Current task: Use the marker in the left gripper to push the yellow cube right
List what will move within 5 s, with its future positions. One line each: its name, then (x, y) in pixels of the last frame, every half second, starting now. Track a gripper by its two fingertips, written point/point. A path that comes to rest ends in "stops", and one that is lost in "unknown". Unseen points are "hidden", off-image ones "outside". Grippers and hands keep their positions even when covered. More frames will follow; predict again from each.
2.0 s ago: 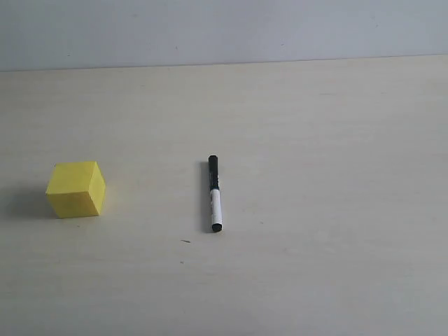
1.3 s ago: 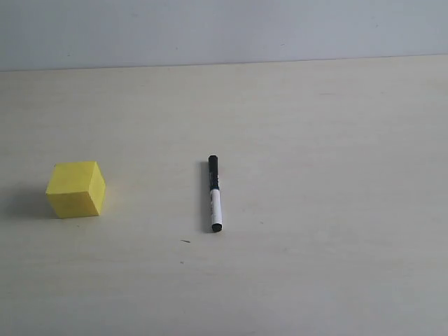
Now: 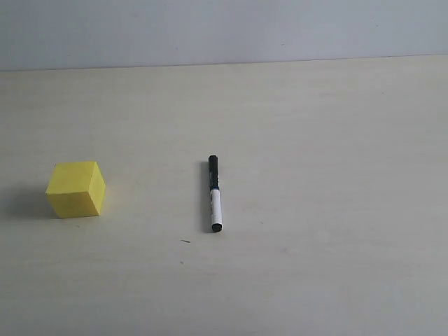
black and white marker: (215, 193) (215, 193) (215, 193) (215, 193) (215, 193) (215, 193) (215, 193) (215, 193) (214, 169) (178, 71) (143, 92)
robot's left gripper: outside outside (62, 84)/(63, 84) (232, 114)/(232, 114) (199, 120)/(216, 122) (204, 170)/(239, 171) (201, 192)/(234, 195) (199, 204)/(230, 208) (207, 181)/(219, 184) (169, 64)/(181, 74) (102, 114)/(112, 127)

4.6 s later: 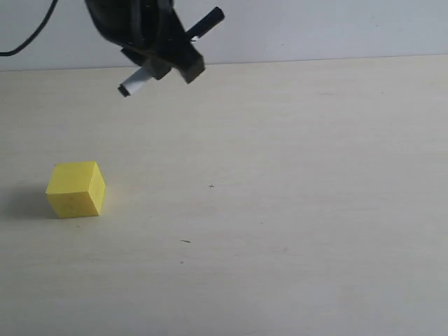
black and white marker: (171, 52) (136, 103) (127, 105) (126, 95) (36, 119) (0, 147) (0, 178) (2, 187) (4, 192) (9, 197) (42, 190)
yellow cube: (76, 189) (76, 189) (76, 189) (76, 189) (76, 189) (76, 189) (76, 189) (76, 189) (85, 189) (109, 188) (124, 188)
robot's left gripper: (150, 61)/(162, 71) (99, 121)/(108, 135) (134, 84)/(142, 98) (115, 97)/(122, 112) outside outside outside outside outside outside (21, 188)/(16, 199)

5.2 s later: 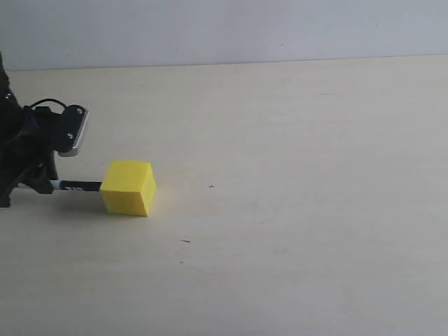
black and white marker: (62, 185) (78, 184) (94, 183) (113, 184) (122, 183) (117, 179) (113, 176) (111, 179) (111, 184) (114, 191) (142, 190)
yellow cube: (128, 188) (145, 188) (161, 188) (185, 189) (188, 189) (192, 189) (196, 190) (197, 190) (197, 190) (197, 190) (211, 190)
robot's left gripper: (52, 181)/(47, 192) (31, 182)/(27, 193) (84, 179)/(79, 190) (65, 190)/(61, 201) (109, 181)/(106, 192) (102, 181)/(99, 193) (100, 172)/(96, 183) (97, 179)/(93, 190) (94, 180)/(90, 191) (99, 188)/(94, 199) (114, 187)/(110, 198)

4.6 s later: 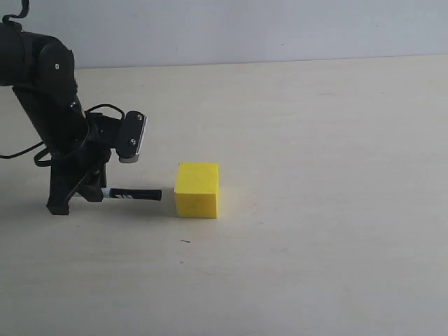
black and white marker: (115, 193) (149, 189) (157, 189) (175, 190) (192, 193) (217, 196) (185, 183) (229, 181) (228, 187) (223, 185) (224, 191)
yellow cube: (197, 190) (215, 190) (236, 191) (255, 192) (264, 192) (286, 190) (286, 190) (314, 191) (314, 191) (321, 192) (321, 192)
robot's left gripper: (100, 190)/(95, 201) (133, 186)/(129, 197) (133, 180)/(130, 191) (158, 189)/(156, 200) (157, 193)/(155, 204) (200, 193)/(200, 205) (173, 182)/(172, 193) (216, 178)/(214, 189) (213, 183)/(211, 195) (207, 183)/(207, 194) (210, 188)/(210, 199)

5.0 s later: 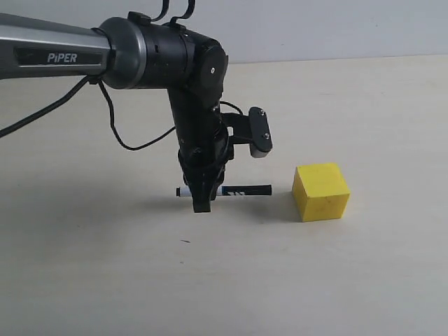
black and white marker: (224, 191) (256, 174) (248, 177) (240, 181) (266, 184) (263, 187) (264, 185) (295, 192) (227, 154) (198, 123) (213, 136)
yellow cube: (321, 192) (330, 192) (330, 192) (330, 192) (347, 195) (351, 196) (351, 196) (365, 198) stops
robot's left gripper: (210, 188)/(210, 199) (241, 172)/(241, 183) (217, 177)/(216, 187) (220, 182)/(219, 192) (264, 183)/(262, 194) (245, 182)/(244, 193) (245, 182)/(244, 193) (277, 186)/(276, 198) (234, 169)/(236, 179) (186, 119)/(198, 123) (209, 163)/(223, 162)

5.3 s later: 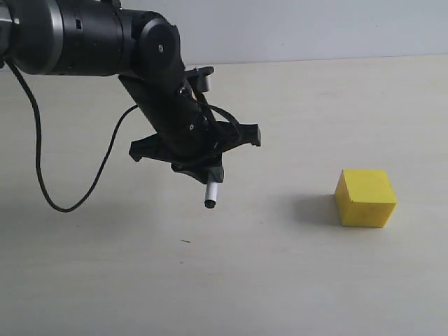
black and white marker: (214, 167) (211, 181) (208, 195) (209, 193) (209, 196) (209, 196) (210, 198) stops
robot's left gripper: (209, 180)/(223, 179) (204, 203)/(217, 202) (204, 209)/(217, 208) (207, 208)/(220, 206) (206, 211)/(221, 208) (206, 211)/(221, 208) (208, 212)/(223, 209) (209, 214)/(223, 211) (201, 217)/(234, 211) (201, 194)/(228, 189) (210, 145)/(211, 145)

